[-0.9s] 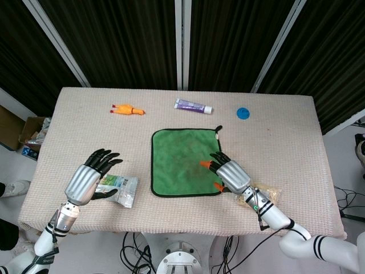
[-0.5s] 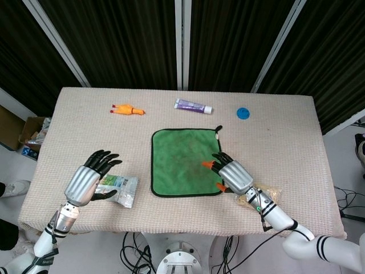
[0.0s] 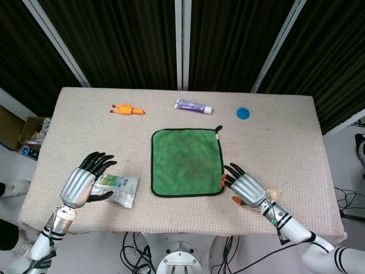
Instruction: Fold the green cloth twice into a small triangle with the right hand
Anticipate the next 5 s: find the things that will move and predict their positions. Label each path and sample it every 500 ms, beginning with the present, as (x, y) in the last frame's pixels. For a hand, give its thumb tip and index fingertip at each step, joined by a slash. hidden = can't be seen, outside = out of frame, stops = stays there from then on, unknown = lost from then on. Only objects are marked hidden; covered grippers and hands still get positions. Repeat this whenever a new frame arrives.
green cloth with grey back: (186, 163) (186, 163) (187, 163) (202, 176) (199, 173) (195, 169) (192, 166) stops
left robot hand: (112, 192)/(117, 163) (110, 193)/(113, 163) (108, 193)/(111, 163) (110, 194)/(114, 163) (108, 194)/(111, 163) (104, 194)/(107, 163) (102, 194)/(105, 163) (100, 194)/(102, 164) stops
right robot hand: (233, 197)/(221, 184) (221, 193)/(213, 185) (222, 192)/(217, 187) (240, 204)/(234, 200) (212, 181)/(208, 176) (192, 162)/(187, 158) (176, 152)/(172, 148) (169, 148)/(165, 144) (173, 145)/(160, 131) (209, 146)/(195, 128) (237, 148)/(229, 135)

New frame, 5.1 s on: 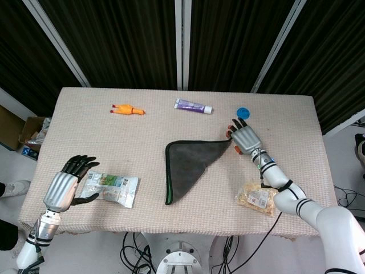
green cloth with grey back: (190, 164) (190, 164) (190, 163) (188, 165) (184, 170) (182, 172) stops
left robot hand: (98, 194)/(99, 163) (96, 194)/(97, 163) (95, 195)/(95, 164) (97, 194)/(97, 163) (95, 195)/(95, 164) (95, 196)/(95, 164) (94, 196)/(94, 166) (94, 197)/(93, 166) (89, 194)/(88, 163) (82, 190)/(79, 159) (78, 190)/(76, 159)
right robot hand: (236, 147)/(228, 136) (226, 142)/(222, 135) (227, 133)/(223, 127) (209, 139)/(205, 133) (180, 168)/(176, 163) (170, 184)/(166, 182) (165, 196)/(161, 194) (162, 200)/(157, 199) (186, 186)/(166, 172) (254, 172)/(246, 144) (304, 184)/(311, 152)

